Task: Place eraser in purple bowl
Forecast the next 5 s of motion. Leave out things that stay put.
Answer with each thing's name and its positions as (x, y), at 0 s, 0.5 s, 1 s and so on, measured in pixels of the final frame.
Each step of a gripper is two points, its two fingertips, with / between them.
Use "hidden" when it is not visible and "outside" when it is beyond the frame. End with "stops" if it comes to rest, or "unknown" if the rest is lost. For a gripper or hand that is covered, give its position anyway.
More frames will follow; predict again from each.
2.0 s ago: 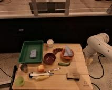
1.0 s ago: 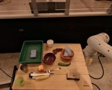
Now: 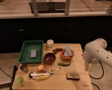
robot's right gripper: (87, 70)/(82, 57) (84, 75)/(79, 61) (82, 77)/(77, 63) (80, 80)/(74, 66) (79, 82)/(73, 68) (79, 83)/(73, 70) (79, 84)/(73, 71) (79, 85)/(73, 71) (78, 85)/(73, 71) (78, 84)/(73, 71) (78, 84)/(73, 71)

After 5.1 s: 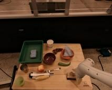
tan and black eraser: (73, 76) (73, 76) (73, 76) (73, 76) (73, 76) (73, 76) (73, 76) (73, 76) (73, 76) (73, 75) (73, 72)
robot's right gripper: (78, 84)/(73, 71) (77, 84)/(73, 71) (77, 84)/(73, 71) (77, 84)/(73, 71) (77, 84)/(73, 70) (77, 84)/(73, 70) (77, 83)/(73, 71) (76, 81)/(74, 74) (75, 77)/(75, 75) (75, 75)/(74, 74) (74, 71)/(74, 70)

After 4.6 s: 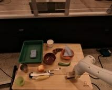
tan and black eraser: (73, 75) (72, 72) (71, 69) (69, 67) (67, 65) (66, 63) (64, 61) (62, 60) (59, 59) (56, 59) (54, 58)
robot's right gripper: (75, 74)/(74, 73) (74, 71)/(74, 69) (72, 68)/(72, 67) (70, 66)/(69, 65) (68, 64)/(68, 63) (67, 62)/(66, 61) (65, 60)/(64, 60) (62, 59)/(62, 58) (61, 58)/(60, 57) (58, 57)/(57, 57) (54, 56)/(53, 56)

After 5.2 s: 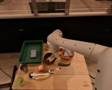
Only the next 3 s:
robot's right gripper: (55, 56)/(54, 55) (54, 54)/(53, 54) (53, 55)/(53, 54) (53, 55)/(53, 54) stops

